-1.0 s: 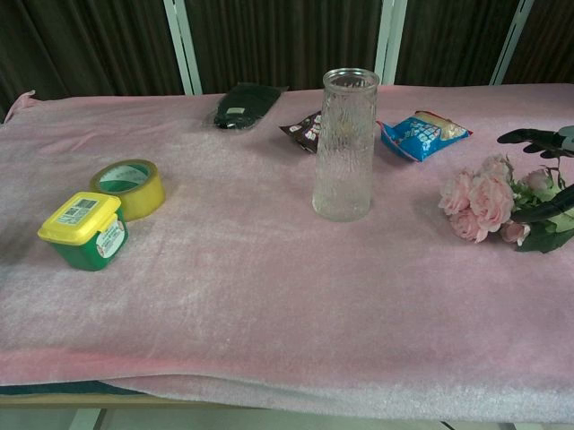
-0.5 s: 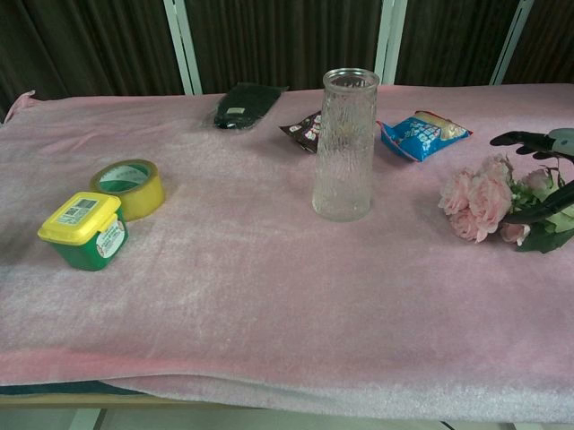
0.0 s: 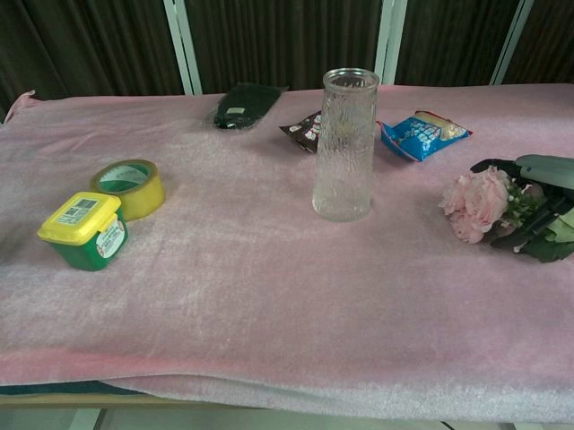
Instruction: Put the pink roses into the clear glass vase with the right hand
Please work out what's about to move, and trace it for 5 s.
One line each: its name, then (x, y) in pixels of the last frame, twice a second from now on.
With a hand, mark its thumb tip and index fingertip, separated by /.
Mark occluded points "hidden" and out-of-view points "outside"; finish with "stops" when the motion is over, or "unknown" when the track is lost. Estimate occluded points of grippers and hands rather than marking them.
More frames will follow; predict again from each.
pink rose bouquet: (515, 211) (528, 151) (542, 18) (507, 11) (425, 10) (357, 21) (352, 25) (348, 25) (342, 25) (349, 38) (352, 51)
right robot hand: (492, 244)/(471, 169) (481, 193)/(507, 140) outside outside outside outside outside outside outside outside (418, 21)/(432, 0)

